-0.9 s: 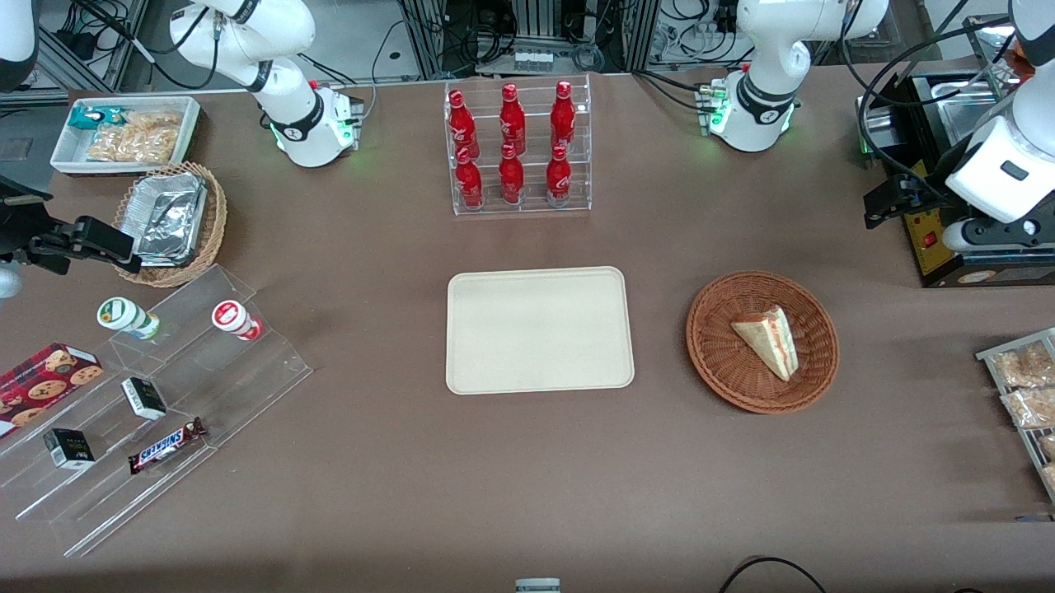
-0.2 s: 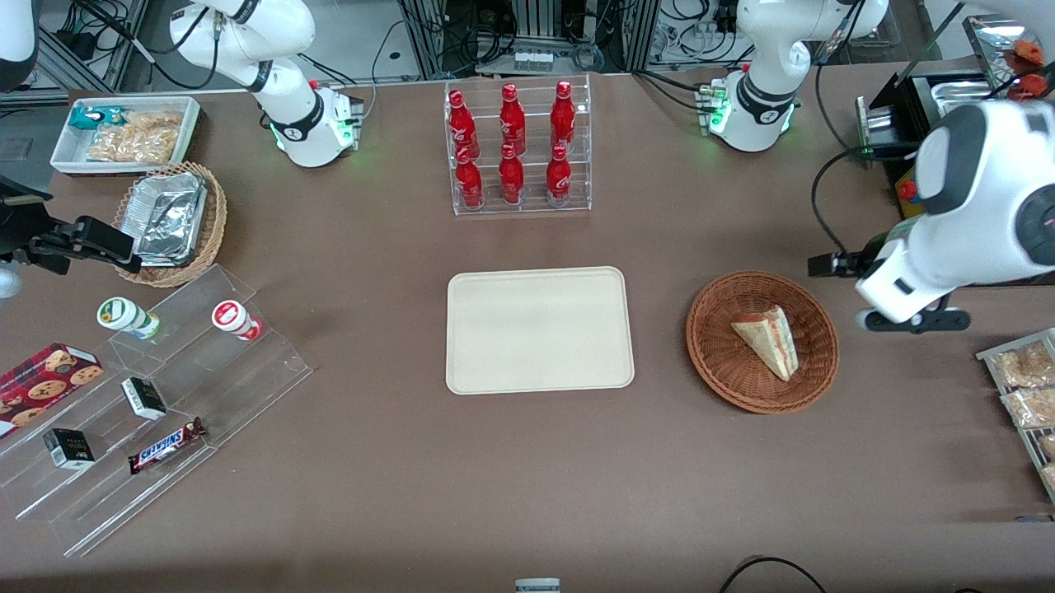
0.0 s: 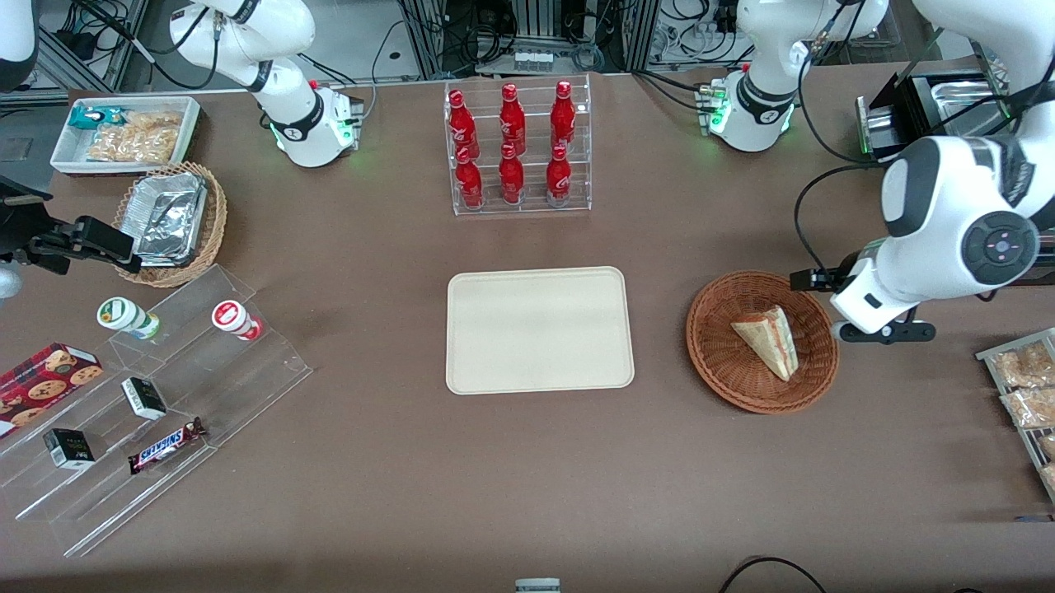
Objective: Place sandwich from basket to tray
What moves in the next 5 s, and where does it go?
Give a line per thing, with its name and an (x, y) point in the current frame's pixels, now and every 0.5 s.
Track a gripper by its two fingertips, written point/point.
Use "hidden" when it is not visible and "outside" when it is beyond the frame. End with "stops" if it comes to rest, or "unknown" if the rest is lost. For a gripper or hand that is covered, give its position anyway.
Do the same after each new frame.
triangular sandwich: (768, 341) (768, 341) (768, 341) (768, 341) (755, 340) (732, 338) (625, 341) (551, 326) (536, 325) stops
gripper: (797, 286)/(851, 285) (774, 306)/(819, 295) (762, 329)/(793, 302) (755, 340)/(783, 314) (763, 331)/(771, 323) (738, 316)/(745, 314) (621, 318)/(628, 317) (538, 308)/(545, 306) (531, 306)/(540, 305) (519, 317)/(558, 309) (581, 315)/(630, 301)

